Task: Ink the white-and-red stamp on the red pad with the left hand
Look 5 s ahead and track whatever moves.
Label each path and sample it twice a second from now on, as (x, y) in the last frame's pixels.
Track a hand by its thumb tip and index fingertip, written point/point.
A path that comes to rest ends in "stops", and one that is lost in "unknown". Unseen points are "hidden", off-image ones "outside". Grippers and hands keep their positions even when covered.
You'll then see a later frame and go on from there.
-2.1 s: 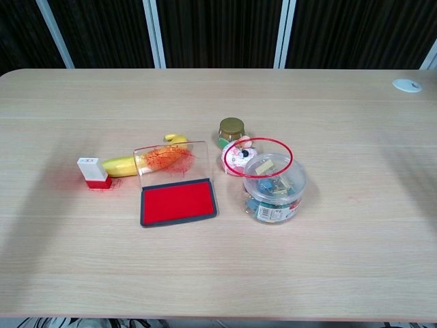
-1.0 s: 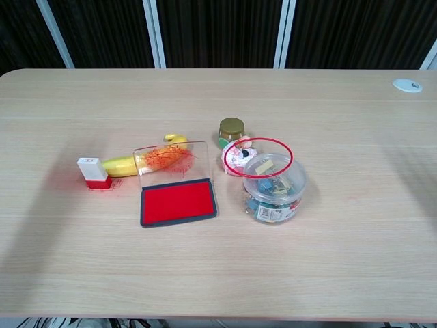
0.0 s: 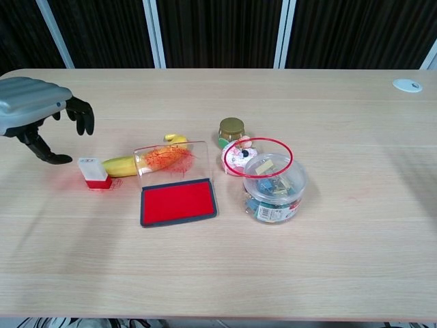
white-and-red stamp: (95, 174) (95, 174) (95, 174) (96, 174) (95, 175) (107, 176) (128, 177) (153, 189) (161, 195) (162, 195) (163, 191)
five-fingered robot hand: (70, 159)/(90, 133) (89, 172)/(107, 152) (91, 176)/(104, 160) (89, 177)/(101, 163) (91, 177)/(100, 165) (106, 177)/(113, 166) (128, 179)/(134, 167) (154, 191)/(160, 179) (162, 197)/(169, 185) (163, 197)/(169, 185) (165, 193)/(170, 181)

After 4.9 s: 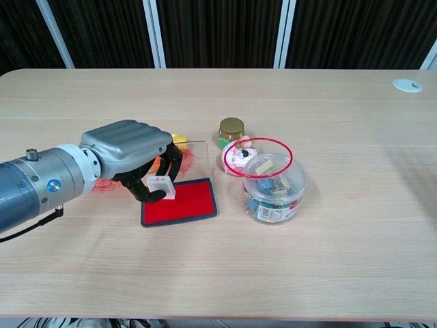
white-and-red stamp: (163, 191) (164, 191) (164, 195) (157, 193) (125, 178) (106, 179) (103, 182) (98, 184) (93, 183) stops
five-fingered robot hand: (165, 193)/(170, 181) (165, 194)/(172, 181) (166, 197)/(172, 185) (158, 195)/(165, 182) (126, 181)/(132, 168) (107, 181)/(113, 169) (104, 184)/(111, 172) (99, 185)/(106, 174) (92, 184)/(101, 172) (87, 182)/(102, 167) (70, 184)/(102, 141)

